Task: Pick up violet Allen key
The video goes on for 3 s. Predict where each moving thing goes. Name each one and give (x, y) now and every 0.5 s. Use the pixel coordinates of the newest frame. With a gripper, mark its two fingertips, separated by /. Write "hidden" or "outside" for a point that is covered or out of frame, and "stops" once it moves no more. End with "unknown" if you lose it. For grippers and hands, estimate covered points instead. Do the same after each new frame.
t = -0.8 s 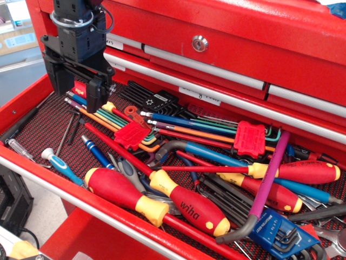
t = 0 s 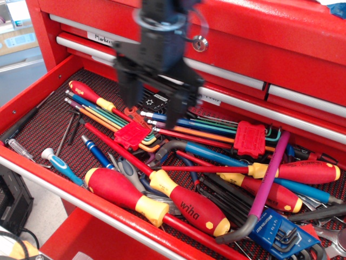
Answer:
violet Allen key: (265, 187) (265, 187) (265, 187) (265, 187) (265, 187) (257, 185) (249, 183)
black robot gripper: (130, 107)/(170, 128) (230, 139)/(275, 173) (263, 160)/(302, 193) (251, 171)/(290, 200) (240, 183)/(278, 207) (234, 192)/(262, 209) (228, 201)/(247, 211)

